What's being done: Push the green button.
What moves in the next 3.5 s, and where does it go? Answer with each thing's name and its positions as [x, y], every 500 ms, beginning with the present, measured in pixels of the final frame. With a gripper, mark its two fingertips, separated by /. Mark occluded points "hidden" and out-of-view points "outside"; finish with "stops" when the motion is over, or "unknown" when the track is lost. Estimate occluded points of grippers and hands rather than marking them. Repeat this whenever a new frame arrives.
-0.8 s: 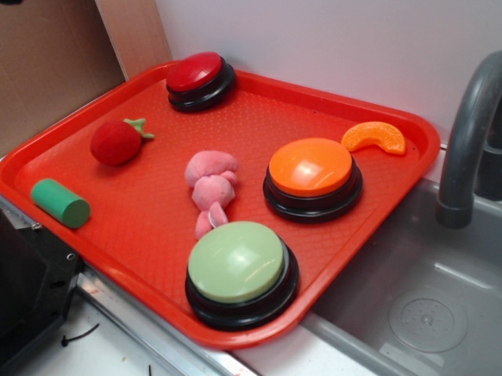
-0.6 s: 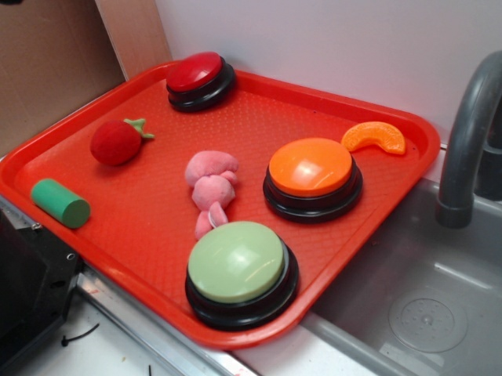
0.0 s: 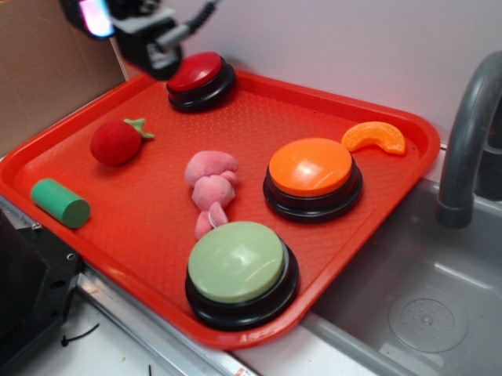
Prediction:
robot's right gripper: [122, 69]/[167, 99] [208, 169]/[271, 206] [210, 230]/[265, 276] [213, 257]/[254, 304] [227, 259]/[266, 307] [212, 225]/[248, 273] [195, 194]/[232, 239] [185, 175]/[222, 218]

